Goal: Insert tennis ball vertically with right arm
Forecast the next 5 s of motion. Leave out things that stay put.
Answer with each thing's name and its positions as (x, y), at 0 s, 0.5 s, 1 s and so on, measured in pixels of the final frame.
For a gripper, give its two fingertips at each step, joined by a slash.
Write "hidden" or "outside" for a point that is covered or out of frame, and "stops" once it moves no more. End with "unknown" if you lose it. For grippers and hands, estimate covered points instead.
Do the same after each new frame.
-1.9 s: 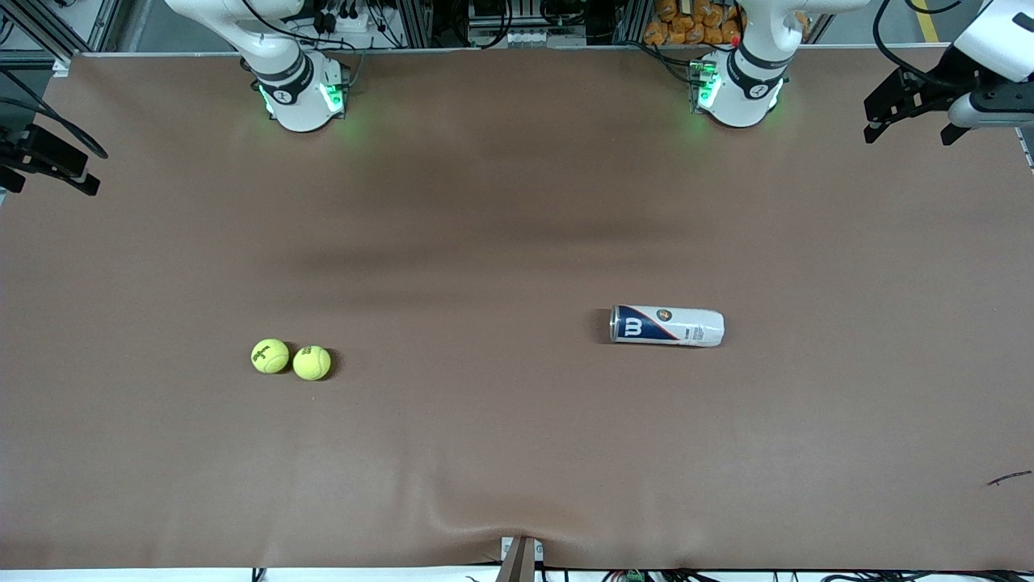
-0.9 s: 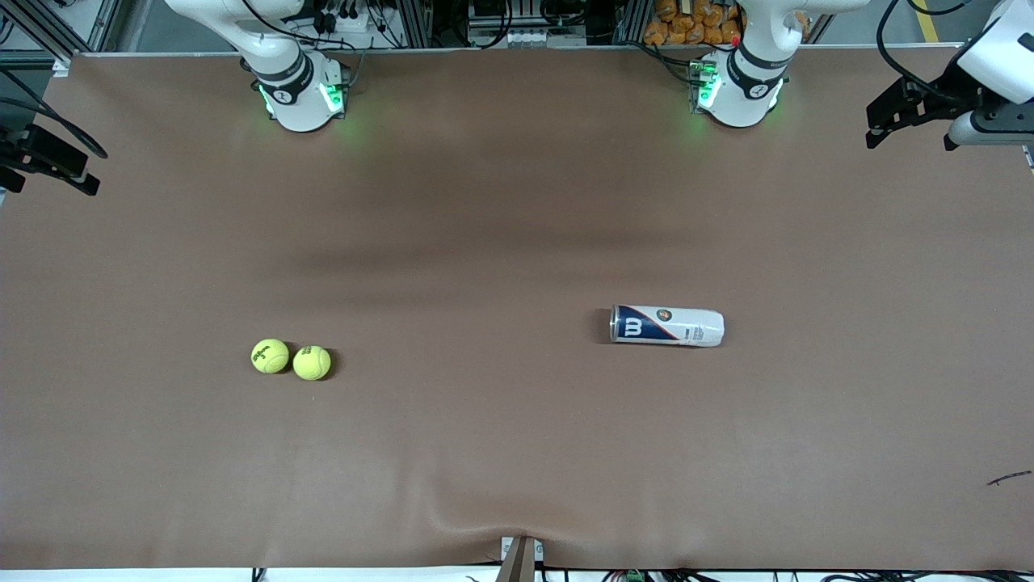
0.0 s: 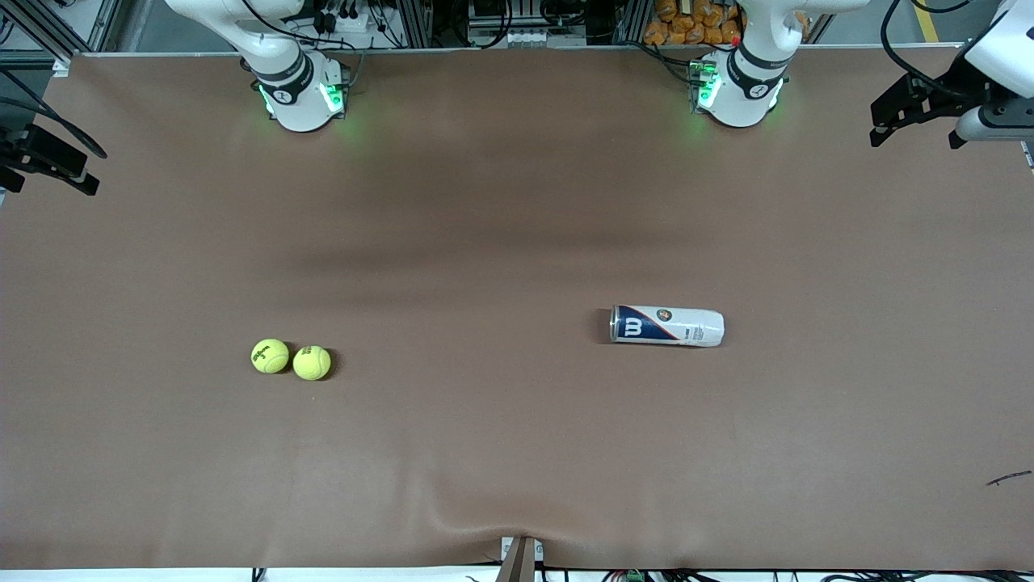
robot's left gripper: (874, 142)/(947, 143) (868, 147)/(940, 148) (822, 155)/(892, 161) (750, 173)/(813, 187) (653, 204)/(699, 229) (625, 225)/(656, 256) (646, 254)/(667, 290) (660, 275)/(672, 315) (663, 286)/(672, 326) (665, 293)/(673, 333) (666, 300)/(673, 340)

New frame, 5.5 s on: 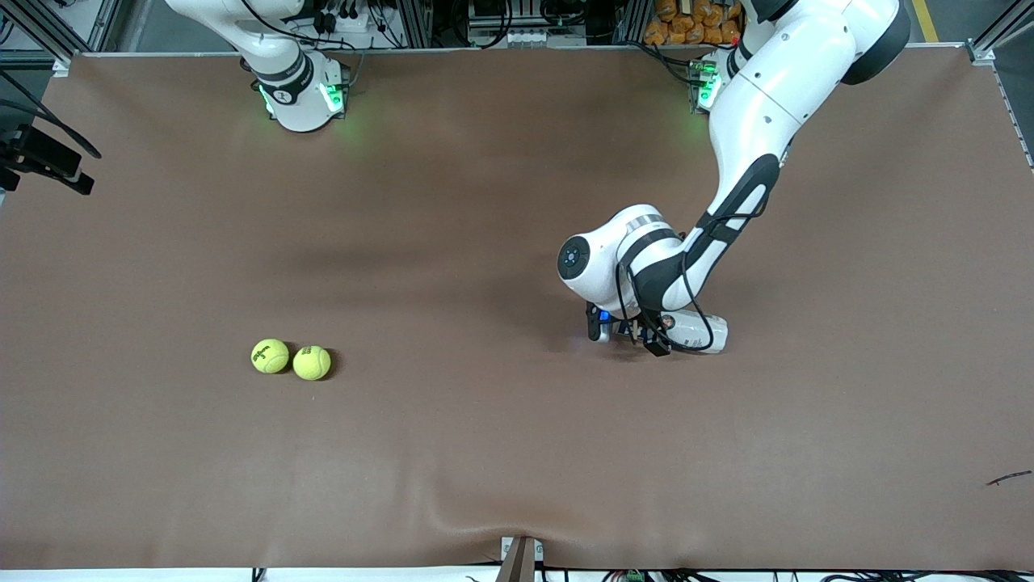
white and blue tennis ball can: (669, 330) (666, 331) (646, 328) (572, 315) (513, 312) (453, 310) (435, 310) (435, 311) (434, 307) (433, 301) (431, 296)
robot's left gripper: (667, 306)/(673, 345) (666, 314)/(669, 343) (645, 313)/(649, 341) (551, 297)/(557, 327) (484, 292)/(491, 324) (433, 292)/(440, 322) (427, 302)/(437, 331) (427, 302)/(439, 331) (426, 298)/(439, 328) (424, 289)/(436, 320) (424, 286)/(435, 316)
robot's right gripper: (20, 185)/(89, 188) (20, 185)/(89, 188) (20, 185)/(89, 188) (20, 186)/(88, 189) (33, 204)/(98, 209) (97, 290)/(154, 295) (171, 362)/(220, 369) (245, 372)/(289, 384) (271, 374)/(313, 386) (291, 363)/(331, 375) (290, 363)/(318, 370)

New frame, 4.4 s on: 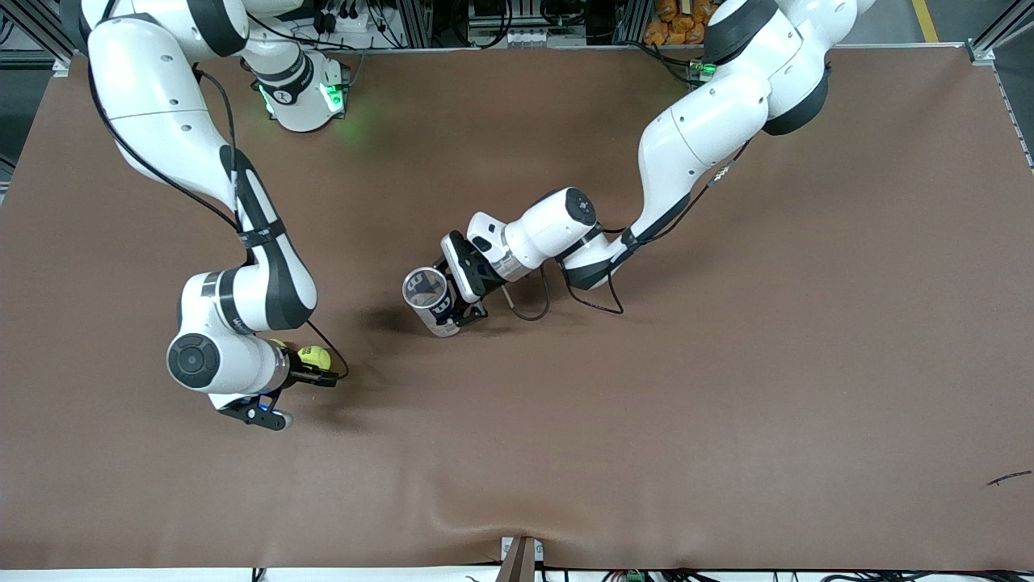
yellow tennis ball: (313, 362) (309, 359) (307, 358) (327, 337) (378, 306) (406, 286) (420, 279) (426, 283) (429, 288) stops
robot's right gripper: (289, 364)/(330, 376) (290, 362)/(319, 370) (288, 363)/(316, 371) (297, 337)/(325, 352) (368, 302)/(396, 321) (387, 280)/(416, 297) (393, 276)/(426, 295) (381, 279)/(423, 305) (249, 346)/(289, 374) (228, 368)/(269, 386) (231, 353)/(270, 371)

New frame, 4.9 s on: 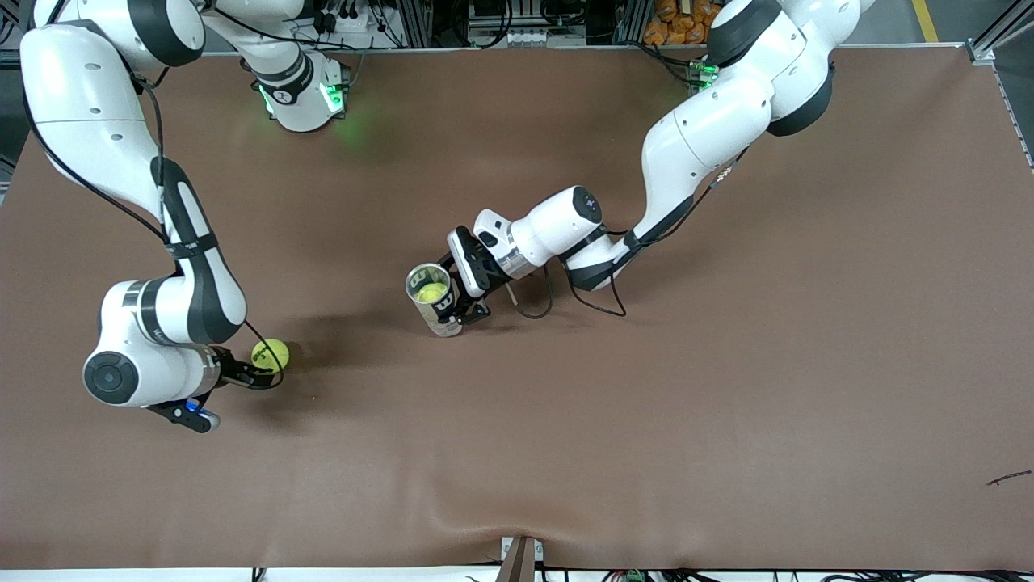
yellow tennis ball: (270, 356) (270, 356) (270, 355) (285, 344) (373, 319) (412, 297) (423, 290) (428, 293) stops
robot's left gripper: (428, 290)/(439, 320) (427, 287)/(440, 322) (427, 286)/(440, 322) (426, 286)/(440, 322) (426, 286)/(439, 322) (425, 286)/(438, 322) (425, 287)/(439, 323) (426, 287)/(439, 323) (427, 284)/(442, 324) (449, 288)/(466, 327) (497, 301)/(516, 338)
robot's right gripper: (227, 355)/(267, 372) (244, 350)/(282, 367) (256, 357)/(282, 369) (269, 341)/(293, 359) (370, 308)/(395, 332) (401, 287)/(428, 310) (407, 280)/(437, 304) (394, 282)/(431, 315) (252, 355)/(291, 380) (132, 364)/(182, 370) (9, 246)/(75, 249)

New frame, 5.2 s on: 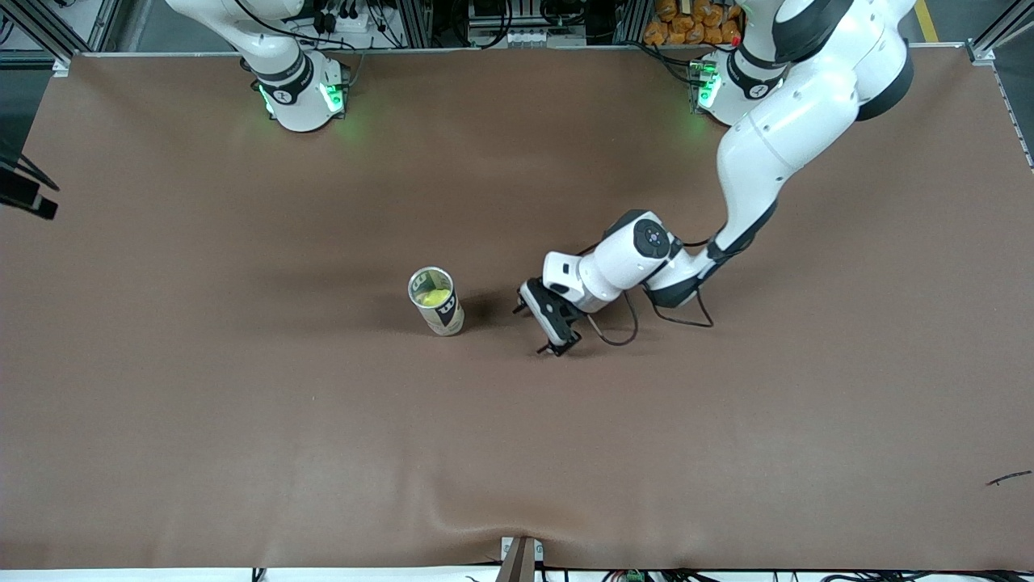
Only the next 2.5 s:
robot's left gripper: (517, 315)/(540, 351) (566, 354)/(606, 382) (708, 345)/(766, 357) (881, 276)/(952, 268) (939, 190)/(1011, 182) (897, 158)/(970, 155)
robot's right gripper: outside/(52, 211) outside/(67, 197) (15, 196)/(89, 198) stops

